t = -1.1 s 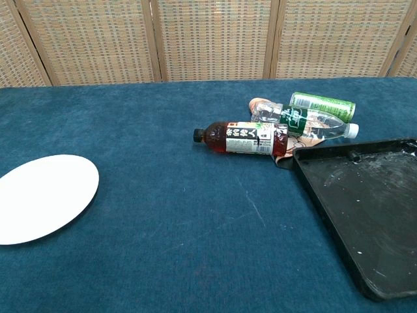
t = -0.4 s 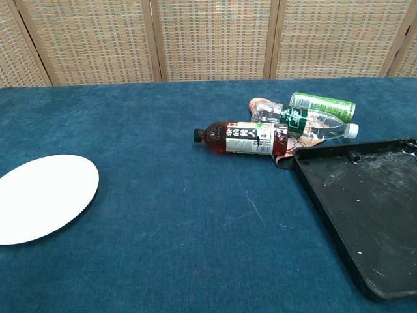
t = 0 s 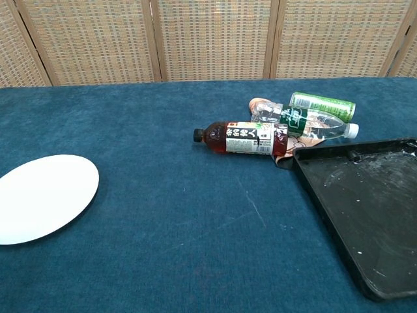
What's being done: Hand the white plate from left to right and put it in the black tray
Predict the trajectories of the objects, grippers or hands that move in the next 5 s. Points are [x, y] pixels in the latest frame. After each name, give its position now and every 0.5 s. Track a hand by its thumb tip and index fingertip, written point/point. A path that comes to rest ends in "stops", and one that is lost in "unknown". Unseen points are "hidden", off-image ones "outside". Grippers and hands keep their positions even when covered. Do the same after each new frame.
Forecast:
white plate: [35, 200] [35, 200] [39, 194] [51, 179] [62, 155] [116, 153] [200, 169] [227, 184] stops
left robot hand: outside [0, 230]/[12, 198] [2, 214]/[6, 207] [1, 201]/[5, 198] [17, 157]/[23, 153] [76, 137]/[82, 133] [160, 148]/[167, 143] [162, 214]/[194, 125] [66, 162]/[100, 76] outside outside
right robot hand: outside outside outside outside outside outside outside outside outside [416, 192]/[373, 105] [317, 233]/[247, 161]

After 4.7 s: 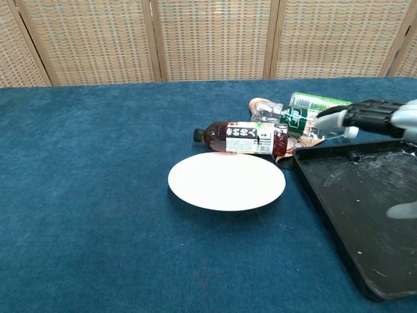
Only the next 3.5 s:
white plate: [227, 181] [227, 181] [225, 176] [235, 168] [314, 143] [382, 143] [390, 181] [387, 205]
right robot hand: [387, 213]/[315, 125] [271, 246]/[203, 185] [244, 207]/[222, 187] [253, 174]/[248, 171] [342, 140]/[335, 138] outside [416, 205]/[402, 128] outside

